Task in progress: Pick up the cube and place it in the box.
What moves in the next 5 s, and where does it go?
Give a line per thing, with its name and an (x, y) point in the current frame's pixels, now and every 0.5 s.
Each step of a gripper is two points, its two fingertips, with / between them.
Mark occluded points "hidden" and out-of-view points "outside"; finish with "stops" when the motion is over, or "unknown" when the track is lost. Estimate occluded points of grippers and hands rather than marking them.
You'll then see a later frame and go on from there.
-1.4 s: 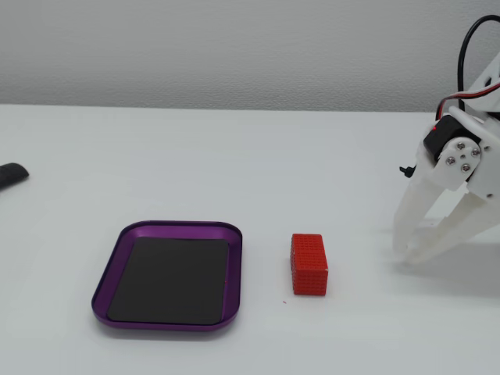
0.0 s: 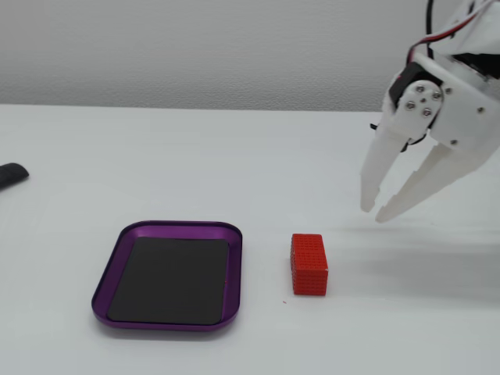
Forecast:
red block: (309, 264) (309, 264) (310, 264) (303, 243) (260, 140) (209, 114) (174, 246) (146, 265) (113, 275) stops
white robot gripper: (366, 210)/(379, 220) (272, 223)/(345, 243) (273, 249)/(354, 270) (277, 245)/(350, 262) (234, 130)/(279, 167) (183, 100)/(212, 144) (146, 241)/(188, 266) (136, 217)/(183, 249) (162, 119)/(215, 173) (294, 57)/(331, 140) (348, 162)/(370, 205)

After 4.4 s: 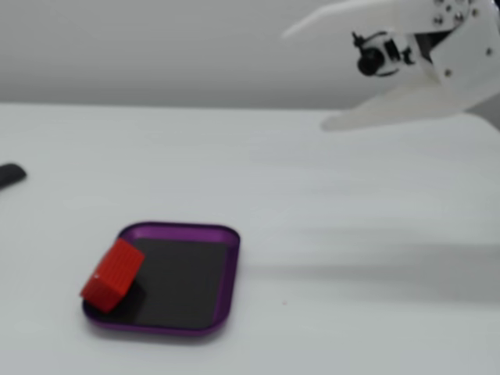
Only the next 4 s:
white robot gripper: (283, 36)/(323, 127) (337, 141)/(362, 192) (391, 247)/(402, 257) stops

